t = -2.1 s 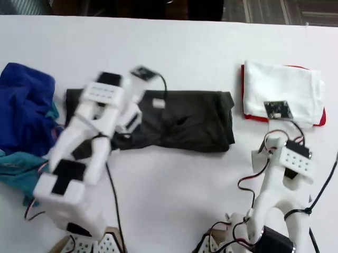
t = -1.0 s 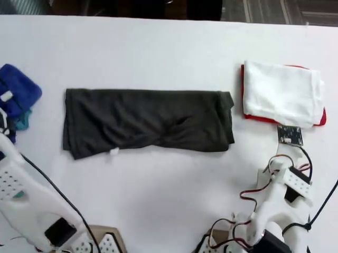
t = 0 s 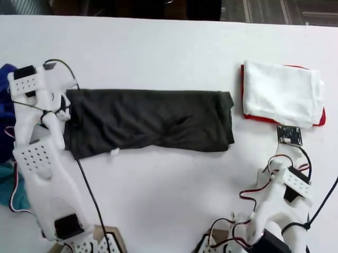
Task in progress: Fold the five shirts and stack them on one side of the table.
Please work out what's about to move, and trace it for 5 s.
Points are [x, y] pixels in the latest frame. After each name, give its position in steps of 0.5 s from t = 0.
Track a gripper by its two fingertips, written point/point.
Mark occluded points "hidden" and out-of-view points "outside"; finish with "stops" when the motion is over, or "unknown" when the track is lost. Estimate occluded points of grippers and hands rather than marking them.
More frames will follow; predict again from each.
dark green shirt: [148, 121] [147, 120] [138, 121] [124, 122] [142, 121] [160, 121] [166, 120] stops
left gripper: [77, 125]/[60, 124] [74, 123]/[65, 122] [62, 120]/[59, 121] [53, 118]/[49, 118] [111, 108]/[106, 108] [170, 116]/[166, 113] [196, 116]/[192, 114] [206, 120]/[192, 111] [188, 108]/[178, 103] [176, 111]/[168, 107] [171, 113]/[165, 109]

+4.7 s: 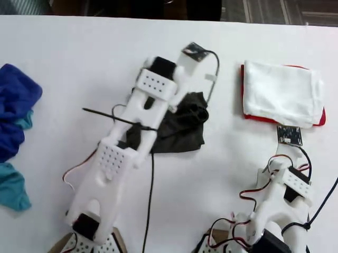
left gripper: [171, 113]/[164, 109] [171, 113]/[165, 110] [175, 118]/[171, 115] [180, 127]/[176, 124] [185, 135]/[181, 132] [191, 142]/[187, 139] [177, 126]/[172, 124] [176, 122]/[171, 120] [185, 118]/[180, 115] [197, 105]/[192, 102] [196, 98]/[191, 95]

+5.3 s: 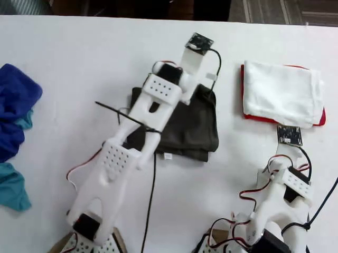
left gripper: [187, 103]/[182, 100] [205, 108]/[200, 105] [153, 100]/[147, 98] [141, 103]/[136, 101] [135, 101]/[129, 100] [147, 96]/[142, 95] [144, 121]/[139, 119] [141, 130]/[136, 128] [138, 139]/[133, 136] [128, 141]/[123, 139] [97, 161]/[91, 160]
right gripper: [266, 183]/[271, 186] [266, 183]/[271, 186] [266, 183]/[271, 186] [266, 183]/[271, 186] [266, 183]/[271, 186] [266, 183]/[271, 186] [266, 183]/[271, 186] [266, 183]/[271, 186] [266, 183]/[271, 186] [262, 162]/[268, 163] [211, 121]/[223, 120]

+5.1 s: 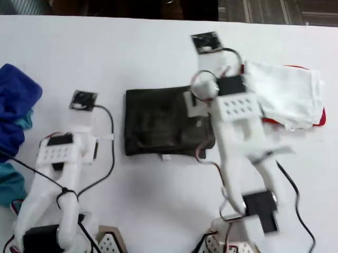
dark green shirt: [169, 121] [169, 121] [169, 121] [173, 118] [192, 106] [233, 94] [276, 83] [272, 69] [279, 68] [292, 83] [295, 90]
right gripper: [199, 112]/[212, 110] [187, 117]/[213, 112] [185, 119]/[214, 113] [189, 116]/[209, 110] [203, 102]/[214, 98] [242, 92]/[246, 90] [286, 88]/[291, 86] [287, 79]/[292, 77] [297, 79]/[302, 78] [313, 91]/[318, 90] [305, 96]/[310, 95]

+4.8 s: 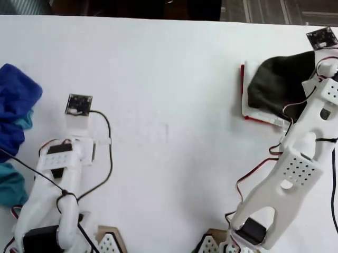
dark green shirt: [295, 90] [296, 91] [297, 93] [297, 94] [298, 94] [299, 95] [299, 95] [294, 96] stops
right gripper: [315, 97]/[320, 96] [289, 96]/[295, 93] [264, 94]/[271, 90] [255, 97]/[262, 92] [263, 97]/[269, 94] [276, 94]/[282, 90] [281, 97]/[286, 92] [269, 95]/[275, 91] [269, 88]/[274, 84] [281, 64]/[286, 63] [292, 76]/[297, 77]

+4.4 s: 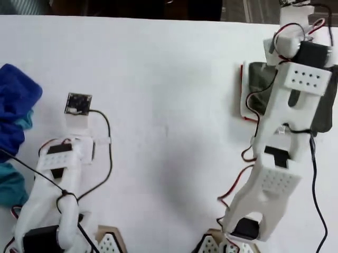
right gripper: [278, 61]/[284, 61] [289, 74]/[295, 74] [301, 86]/[306, 87] [310, 94]/[316, 96] [315, 82]/[321, 85] [321, 85]/[326, 87] [326, 96]/[331, 99] [331, 107]/[336, 110] [306, 124]/[311, 125] [273, 142]/[278, 141] [244, 178]/[249, 176]

